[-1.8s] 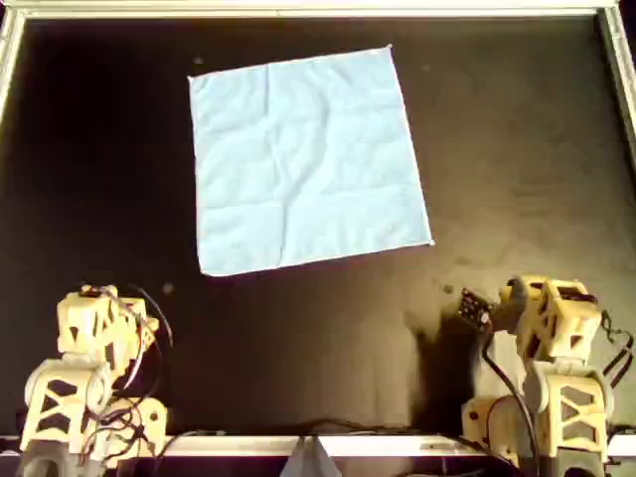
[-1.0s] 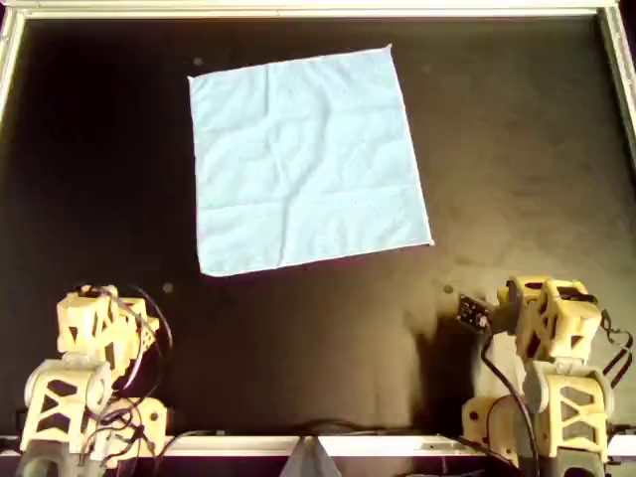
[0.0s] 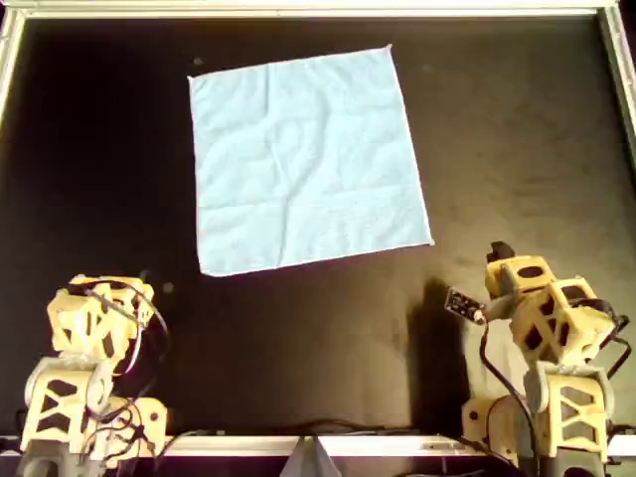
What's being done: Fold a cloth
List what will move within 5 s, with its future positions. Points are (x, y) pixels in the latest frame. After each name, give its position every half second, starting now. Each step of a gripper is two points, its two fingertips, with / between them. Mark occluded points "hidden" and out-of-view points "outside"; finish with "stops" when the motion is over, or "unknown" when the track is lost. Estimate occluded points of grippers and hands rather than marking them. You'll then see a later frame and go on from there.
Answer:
light blue cloth: (304, 163) (304, 163) (304, 163) (304, 163) (304, 163) (304, 163) (304, 163) (304, 163) (304, 163) (306, 175) (311, 186)
left gripper: (145, 272)/(109, 285) (149, 285)/(117, 288) (177, 275)/(147, 269) (199, 268)/(172, 254) (203, 273)/(177, 256) (207, 266)/(182, 249) (210, 260)/(186, 244) (209, 256)/(194, 246) (208, 250)/(203, 247) (201, 265)/(196, 262) (199, 270)/(194, 267)
right gripper: (490, 257)/(498, 243) (460, 279)/(466, 263) (441, 271)/(450, 255) (424, 261)/(436, 244) (418, 247)/(432, 229) (415, 240)/(428, 223) (412, 234)/(424, 216) (416, 230)/(424, 217) (420, 224)/(424, 219) (427, 241)/(431, 236) (434, 265)/(438, 260)

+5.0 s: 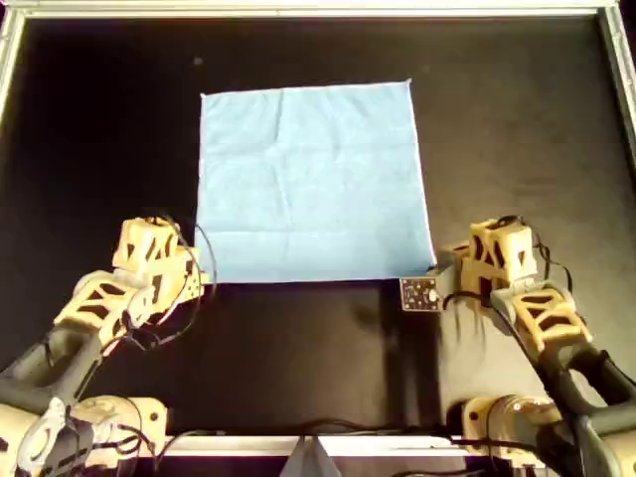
light blue cloth: (311, 186) (313, 170) (311, 155) (310, 147) (310, 144) (310, 140) stops
left gripper: (199, 270)/(194, 267) (210, 221)/(205, 218) (202, 173)/(197, 170) (207, 139)/(202, 136) (206, 128)/(201, 125) (206, 118)/(201, 115) (204, 111)/(195, 107) (200, 110)/(182, 102) (183, 111)/(161, 101) (145, 140)/(119, 130) (113, 202)/(98, 188)
right gripper: (434, 265)/(438, 260) (431, 228)/(435, 223) (422, 178)/(426, 173) (412, 128)/(416, 123) (409, 117)/(413, 112) (406, 105)/(410, 101) (405, 99)/(410, 92) (407, 101)/(415, 85) (411, 98)/(419, 82) (422, 89)/(430, 72) (503, 111)/(509, 84)

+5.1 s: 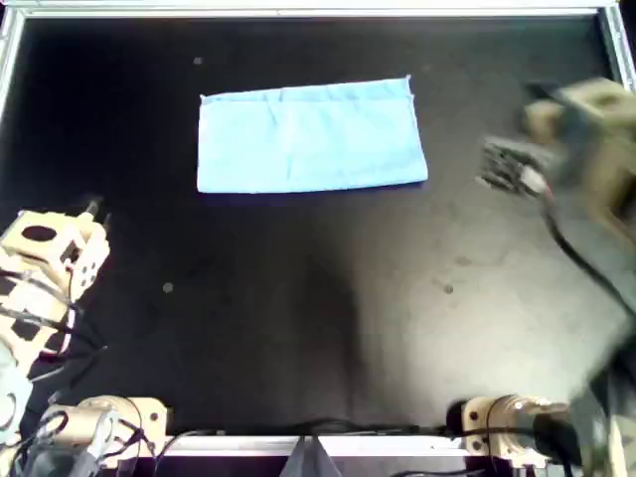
left gripper: (107, 216)/(95, 201) (126, 223)/(104, 221) (142, 231)/(112, 240) (150, 239)/(117, 248) (167, 229)/(138, 229) (184, 217)/(158, 208) (198, 199)/(174, 185) (207, 189)/(184, 173) (210, 186)/(188, 169) (211, 184)/(191, 169) (210, 183)/(198, 174)
right gripper: (523, 117)/(529, 87) (537, 177)/(545, 154) (539, 229)/(549, 211) (499, 243)/(509, 228) (478, 236)/(487, 220) (456, 225)/(465, 208) (429, 196)/(438, 179) (415, 180)/(423, 163) (413, 176)/(420, 158) (410, 174)/(417, 157) (409, 176)/(415, 164)

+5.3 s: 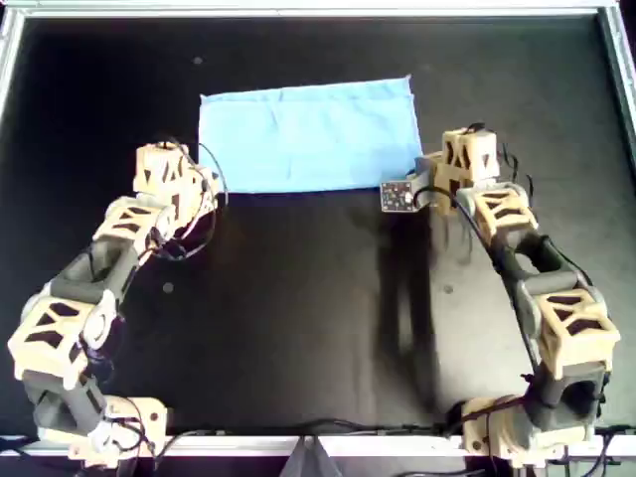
light blue cloth: (310, 138) (309, 144) (309, 150) (308, 161) (307, 187) (306, 211) (303, 216) (301, 222) stops
left gripper: (209, 181)/(204, 178) (207, 187)/(202, 184) (205, 192)/(200, 189) (202, 198)/(197, 195) (199, 221)/(194, 218) (196, 252)/(188, 248) (192, 255)/(180, 250) (189, 259)/(172, 251) (174, 259)/(128, 265) (149, 238)/(64, 256) (149, 236)/(64, 256)
right gripper: (411, 175)/(415, 169) (414, 178)/(418, 172) (416, 180)/(420, 175) (421, 192)/(425, 187) (428, 223)/(432, 218) (428, 250)/(433, 243) (428, 255)/(433, 243) (428, 260)/(434, 243) (435, 268)/(441, 249) (435, 277)/(442, 259) (417, 279)/(426, 261)

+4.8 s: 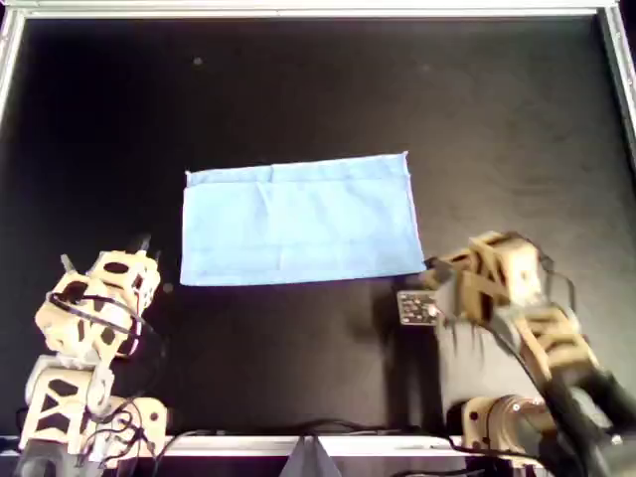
light blue cloth: (300, 223) (300, 223) (300, 223) (300, 222) (293, 218) (270, 216) (249, 218) (240, 220) stops
left gripper: (149, 236)/(64, 256) (149, 236)/(64, 256) (149, 236)/(64, 256) (149, 236)/(64, 256) (149, 236)/(64, 256) (149, 236)/(64, 256) (137, 235)/(53, 259) (129, 235)/(46, 260) stops
right gripper: (420, 278)/(429, 260) (412, 279)/(420, 262) (405, 262)/(409, 246) (410, 254)/(414, 248) (392, 236)/(396, 231) (311, 219)/(315, 214) (235, 221)/(238, 215) (203, 244)/(206, 238) (204, 261)/(206, 247) (274, 199)/(276, 180) (401, 142)/(406, 124)

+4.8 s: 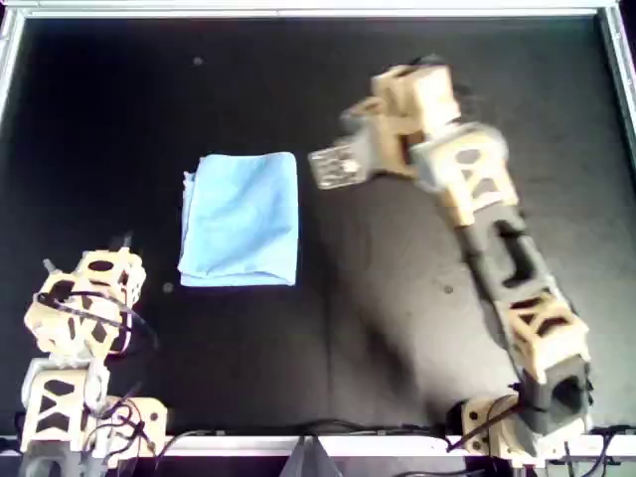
left gripper: (129, 235)/(46, 260) (129, 235)/(46, 260) (129, 235)/(46, 260) (129, 235)/(46, 260) (125, 255)/(44, 278) (117, 289)/(42, 306) (111, 315)/(39, 332) (109, 320)/(39, 337) (111, 318)/(40, 335) (113, 317)/(42, 333) (115, 315)/(44, 331)
right gripper: (342, 134)/(346, 116) (489, 153)/(496, 135) (560, 180)/(570, 162) (543, 216)/(553, 202) (528, 241)/(537, 228) (531, 256)/(540, 244) (521, 276)/(530, 263) (510, 298)/(520, 287) (507, 302)/(517, 292) stops

